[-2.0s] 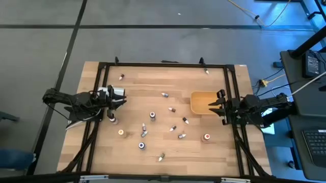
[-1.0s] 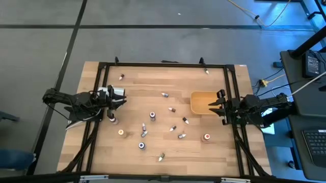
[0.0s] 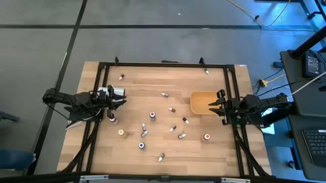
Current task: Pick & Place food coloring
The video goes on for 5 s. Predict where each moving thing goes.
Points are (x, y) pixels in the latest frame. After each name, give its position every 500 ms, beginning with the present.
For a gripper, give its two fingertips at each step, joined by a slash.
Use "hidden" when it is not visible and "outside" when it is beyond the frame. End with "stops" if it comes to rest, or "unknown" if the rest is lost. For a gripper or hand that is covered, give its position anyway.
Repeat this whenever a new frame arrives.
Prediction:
robot's right gripper: (209, 109)/(208, 105) (209, 109)/(208, 105) (209, 109)/(208, 105) (209, 109)/(208, 105) (209, 109)/(208, 105) (209, 109)/(208, 105) (209, 109)/(208, 105) (209, 109)/(208, 105) (210, 92)/(211, 89) (212, 76)/(215, 74) (206, 73)/(208, 71)

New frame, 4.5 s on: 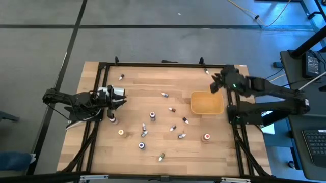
small green food coloring bottle: (206, 71) hidden hidden hidden hidden hidden hidden (196, 93) hidden hidden hidden
robot's right gripper: (212, 76)/(215, 74) (206, 73)/(208, 71) (202, 71)/(208, 68) (202, 73)/(209, 69) (203, 73)/(208, 71) (205, 72)/(207, 72) (204, 75)/(206, 73) (204, 104)/(206, 102) (209, 110)/(211, 109) (210, 112)/(212, 110) (208, 109)/(212, 104)

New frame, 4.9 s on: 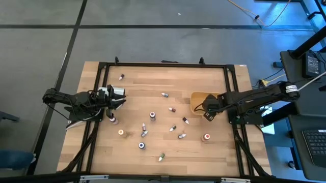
robot's right gripper: (209, 112)/(214, 107) (205, 129)/(203, 121) (208, 143)/(204, 135) (209, 141)/(205, 134) (209, 142)/(205, 135) (209, 142)/(205, 135) (208, 138)/(205, 134) (205, 131)/(204, 127) (203, 118)/(202, 113) (198, 102)/(199, 97) (198, 99)/(199, 95)

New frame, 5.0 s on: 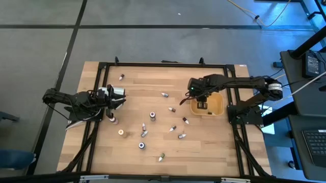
robot's right gripper: (198, 99)/(199, 95) (197, 97)/(197, 93) (197, 97)/(197, 93) (197, 98)/(197, 93) (197, 98)/(198, 93) (197, 98)/(198, 93) (197, 98)/(198, 93) (197, 98)/(197, 93) (197, 98)/(197, 93) (196, 99)/(198, 92) (193, 95)/(195, 87)

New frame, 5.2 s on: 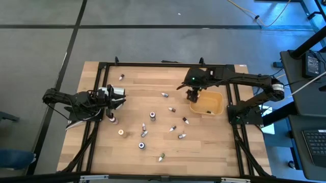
robot's right gripper: (186, 94)/(188, 87) (183, 118)/(182, 110) (183, 123)/(184, 117) (184, 123)/(185, 119) (183, 121)/(184, 119) (195, 109)/(196, 107) (205, 108)/(206, 106) (208, 110)/(209, 108) (207, 111)/(209, 106) (205, 111)/(207, 106) (205, 109)/(207, 104)

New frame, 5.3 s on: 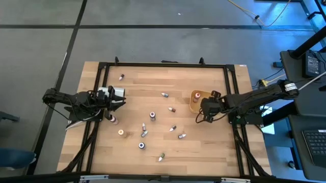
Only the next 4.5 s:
small purple food coloring bottle: (182, 136) (182, 136) (182, 136) (182, 136) (181, 135) (193, 121) (206, 107) hidden hidden hidden
robot's right gripper: (204, 109)/(206, 104) (193, 109)/(193, 103) (187, 132)/(184, 126) (184, 138)/(182, 133) (183, 136)/(182, 134) (193, 127)/(192, 125) (210, 110)/(210, 108) (212, 110)/(212, 108) stops

